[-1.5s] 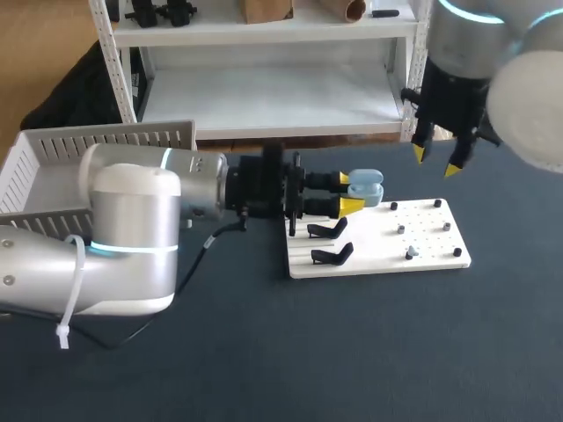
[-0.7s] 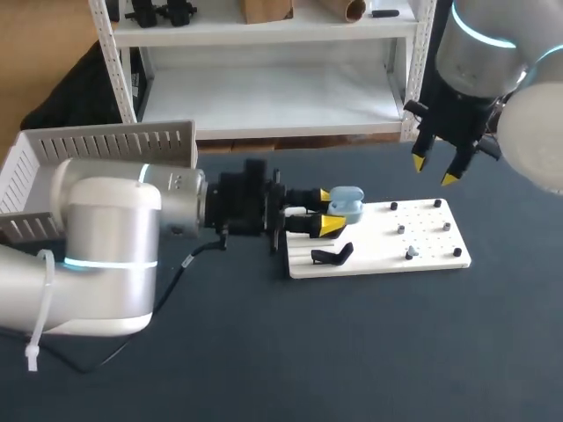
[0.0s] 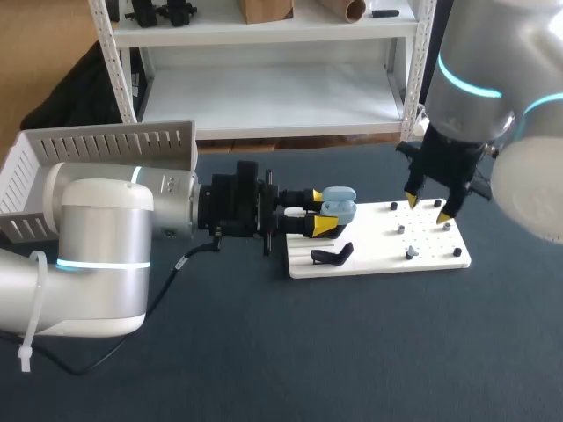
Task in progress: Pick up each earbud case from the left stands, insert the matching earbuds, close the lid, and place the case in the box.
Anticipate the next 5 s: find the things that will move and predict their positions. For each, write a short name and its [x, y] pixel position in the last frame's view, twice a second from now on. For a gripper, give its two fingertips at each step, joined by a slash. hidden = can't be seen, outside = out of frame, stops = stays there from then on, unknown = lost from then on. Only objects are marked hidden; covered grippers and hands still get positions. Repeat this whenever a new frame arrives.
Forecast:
robot's right gripper: [419, 207]/[441, 220] [415, 237]/[435, 246] [413, 247]/[434, 254] [411, 249]/[432, 255] [410, 252]/[429, 257] [407, 251]/[425, 256] [408, 252]/[424, 257] [408, 253]/[422, 258] [408, 253]/[423, 258] [411, 254]/[420, 257] [411, 251]/[420, 254]

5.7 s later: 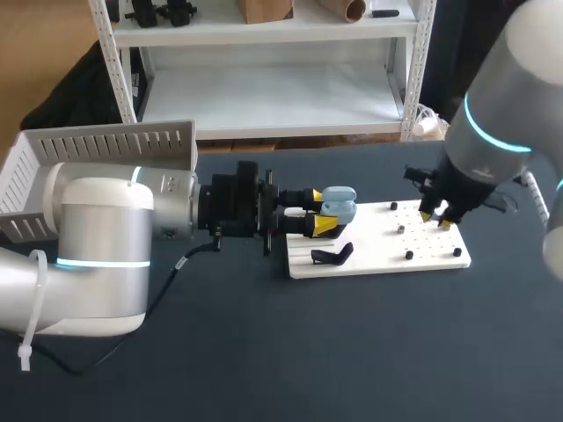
light blue earbud: [435, 217] [417, 203] [399, 189] [381, 184] [364, 186] [347, 188] [341, 194] [336, 198] [335, 201] stops
robot's right gripper: [431, 218]/[440, 222] [395, 191]/[406, 193] [387, 187]/[399, 189] [379, 170]/[391, 170] [344, 190]/[355, 188] [341, 188]/[352, 186] [331, 193]/[342, 191] [332, 196]/[342, 194] [331, 199]/[342, 196] stops

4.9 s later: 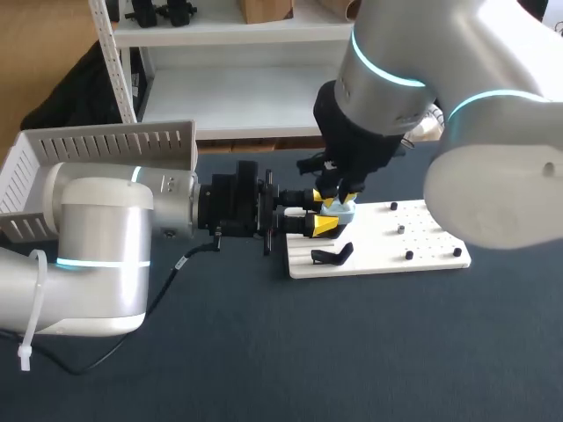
light blue earbud case: [339, 206] [339, 206] [339, 206] [339, 206] [339, 206] [339, 206] [339, 210] [305, 191] [263, 166] [196, 157] [154, 146]
robot's left gripper: [336, 206]/[336, 218] [336, 206]/[336, 218] [336, 206]/[337, 218] [336, 206]/[337, 218] [336, 206]/[336, 218] [336, 206]/[336, 218] [335, 206]/[336, 218] [335, 206]/[336, 218] [269, 164]/[271, 177] [185, 155]/[191, 163] [144, 147]/[152, 153]
robot's right gripper: [331, 201]/[341, 199] [332, 202]/[342, 200] [333, 204]/[343, 202] [330, 207]/[343, 204] [327, 187]/[381, 182] [343, 181]/[399, 179] [342, 194]/[399, 191] [355, 170]/[413, 171] [385, 170]/[443, 176] stops

